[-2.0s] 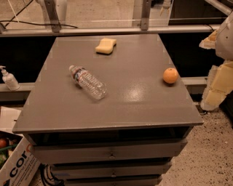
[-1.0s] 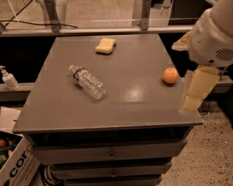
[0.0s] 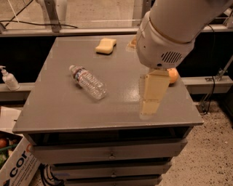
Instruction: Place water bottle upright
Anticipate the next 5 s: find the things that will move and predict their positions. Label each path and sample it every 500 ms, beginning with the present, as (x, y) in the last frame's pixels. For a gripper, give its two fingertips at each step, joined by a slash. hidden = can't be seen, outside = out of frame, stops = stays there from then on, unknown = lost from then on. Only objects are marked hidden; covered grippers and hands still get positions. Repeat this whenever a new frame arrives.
robot gripper with yellow fingers: (145, 117)/(127, 50) (140, 105)/(121, 45) (134, 93)/(115, 39) (125, 84)/(101, 38) (115, 79)/(90, 38) (107, 78)/(87, 39) (101, 77)/(91, 39) (101, 77)/(96, 39) (96, 77)/(101, 40) (85, 76)/(101, 42) (73, 72)/(100, 45)

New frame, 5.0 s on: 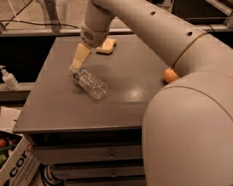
clear plastic water bottle: (88, 82) (88, 82) (88, 82) (88, 82) (88, 82) (88, 82) (88, 82) (89, 82) (91, 81) (94, 76) (96, 64)
robot gripper with yellow fingers: (73, 72)/(100, 45) (65, 67)/(98, 45) (57, 66)/(95, 46) (56, 73)/(95, 52) (55, 80)/(94, 57) (55, 86)/(94, 62) (57, 88)/(96, 65) (69, 89)/(94, 70) (77, 85)/(93, 71) (80, 78)/(94, 65) (82, 65)/(96, 54)

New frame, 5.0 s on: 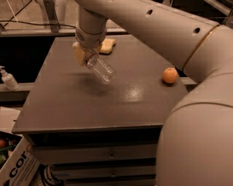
clear plastic water bottle: (96, 64) (94, 59) (91, 54) (85, 47) (83, 42) (82, 42) (76, 41) (74, 40) (73, 40) (73, 42) (74, 46)
robot gripper with yellow fingers: (82, 65)/(96, 54) (79, 59)/(92, 48) (75, 53)/(87, 43) (70, 44)/(81, 34) (68, 39)/(79, 29) (67, 38)/(78, 28) (62, 36)/(72, 27) (60, 35)/(70, 27) (59, 36)/(68, 28) (59, 40)/(68, 30) (62, 44)/(70, 33)

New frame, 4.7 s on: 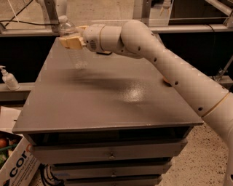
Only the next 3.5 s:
clear plastic water bottle: (73, 43) (75, 47) (77, 52) (78, 56) (79, 56) (79, 56) (81, 55) (82, 55)
robot gripper with yellow fingers: (59, 41)/(68, 31) (63, 46)/(71, 34) (66, 51)/(73, 38) (67, 55)/(74, 42) (68, 56)/(75, 43) (68, 55)/(75, 43) (71, 60)/(81, 40) (74, 64)/(87, 38)

